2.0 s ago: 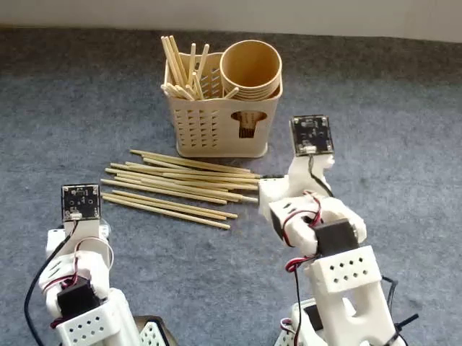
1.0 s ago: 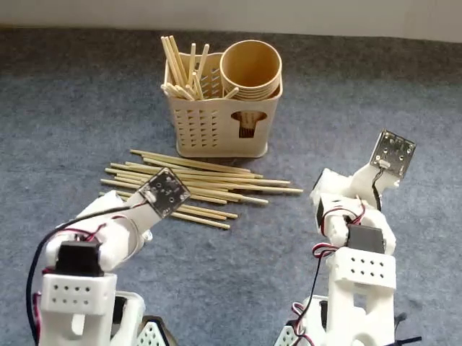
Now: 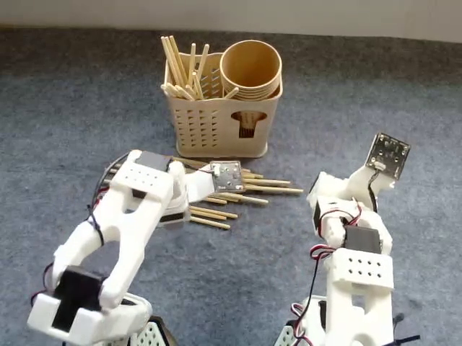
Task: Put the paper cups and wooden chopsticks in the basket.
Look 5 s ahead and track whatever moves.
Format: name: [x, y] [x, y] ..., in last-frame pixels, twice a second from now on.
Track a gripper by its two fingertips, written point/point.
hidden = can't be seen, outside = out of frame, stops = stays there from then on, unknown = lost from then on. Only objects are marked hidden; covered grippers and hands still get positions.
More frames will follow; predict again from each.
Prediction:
wooden chopstick: [175, 204] [175, 204] [172, 205] [170, 203] [170, 199] [168, 191] [163, 158] [165, 95] [177, 43] [178, 41] [179, 62]
wooden chopstick: [163, 206] [163, 207] [172, 216] [169, 218] stops
wooden chopstick: [166, 213] [167, 212] [163, 221] [161, 224] stops
left gripper: [160, 198]/[161, 216] [167, 200]/[169, 216] [170, 199]/[172, 213] [170, 200]/[172, 206] [169, 197]/[171, 203] [165, 189]/[168, 194] [159, 154]/[163, 159] [164, 73]/[171, 76] [175, 4]/[184, 5] [171, 11]/[180, 11] [165, 36]/[178, 38]

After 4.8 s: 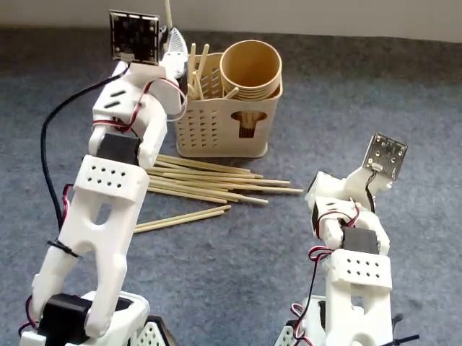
wooden chopstick: [175, 54] [184, 74] [184, 76] stops
left gripper: [166, 27]/[174, 28] [163, 49]/[183, 53] [161, 90]/[179, 97] [159, 131]/[174, 141] [180, 185]/[187, 199] [174, 207]/[179, 222] [172, 213]/[176, 227] [175, 214]/[178, 226] [178, 216]/[180, 224] [171, 206]/[174, 213] [167, 190]/[172, 196]

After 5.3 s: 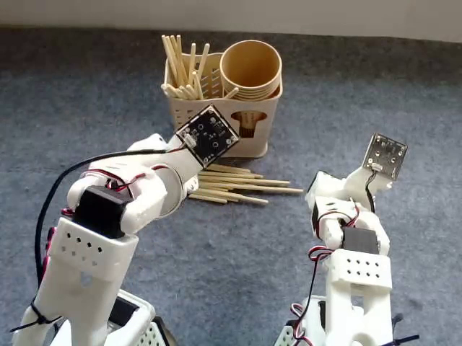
wooden chopstick: hidden [170, 144] [173, 88] [170, 45] [182, 36] [190, 38] [191, 58] [194, 70] [196, 78] stops
wooden chopstick: hidden hidden [175, 97] [172, 50] [184, 41] [192, 45] [193, 67] [194, 77] [194, 82] stops
left gripper: [167, 175]/[173, 181] [173, 133]/[180, 138] [175, 71]/[186, 74] [163, 19]/[178, 22] [176, 7]/[190, 9] [185, 13]/[198, 15] [186, 41]/[199, 45] [172, 50]/[188, 53] [159, 80]/[176, 85] [147, 142]/[161, 151] [149, 188]/[157, 200]

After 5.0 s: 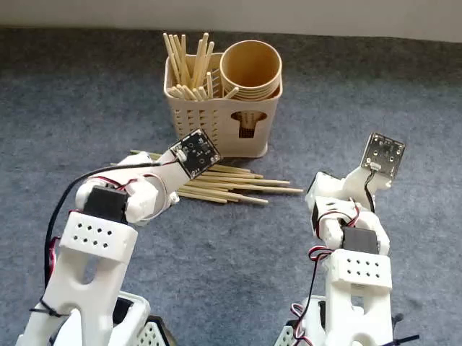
wooden chopstick: [164, 191] [164, 191] [164, 191] [162, 198] [163, 200] [166, 205] [165, 210] stops
left gripper: [149, 188]/[157, 200] [162, 190]/[167, 204] [173, 189]/[175, 202] [175, 192]/[176, 203] [177, 195]/[178, 203] [177, 197]/[178, 207] [180, 193]/[182, 207] [180, 191]/[182, 204] [181, 197]/[182, 211] [183, 203]/[184, 215] [186, 204]/[187, 214]

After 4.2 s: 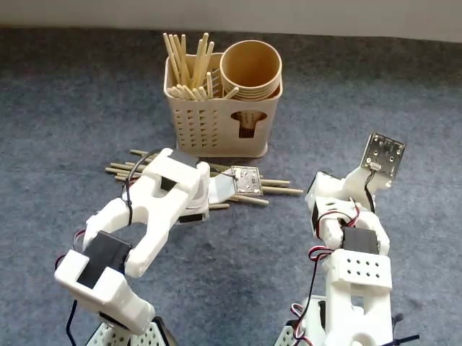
wooden chopstick: [165, 210] [165, 212] [164, 213] [163, 214] hidden hidden hidden [193, 85] [189, 37] [185, 33] [188, 72]
left gripper: [181, 203]/[183, 216] [184, 204]/[186, 215] [187, 205]/[188, 214] [190, 206]/[191, 213] [186, 202]/[189, 208] [183, 192]/[187, 197] [184, 147]/[191, 152] [195, 61]/[207, 65] [185, 17]/[199, 18] [180, 7]/[192, 7] [185, 51]/[197, 53]

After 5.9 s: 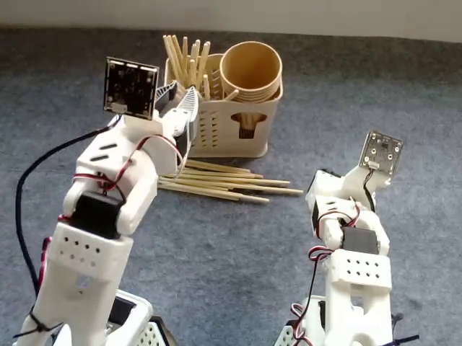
wooden chopstick: [188, 96] [185, 93] [182, 89] stops
left gripper: [176, 81]/[194, 86] [143, 110]/[160, 112] [109, 139]/[125, 137] [82, 165]/[97, 160] [79, 177]/[92, 173] [78, 184]/[90, 181] [74, 185]/[85, 182] [55, 192]/[65, 188] [52, 194]/[63, 189] stops
right gripper: [335, 204]/[343, 208] [334, 205]/[343, 208] [334, 206]/[342, 209] [328, 206]/[337, 209] [303, 207]/[311, 207] [276, 204]/[285, 201] [227, 195]/[238, 188] [206, 194]/[219, 182] [207, 193]/[220, 180] [208, 193]/[220, 180] [210, 192]/[218, 183]

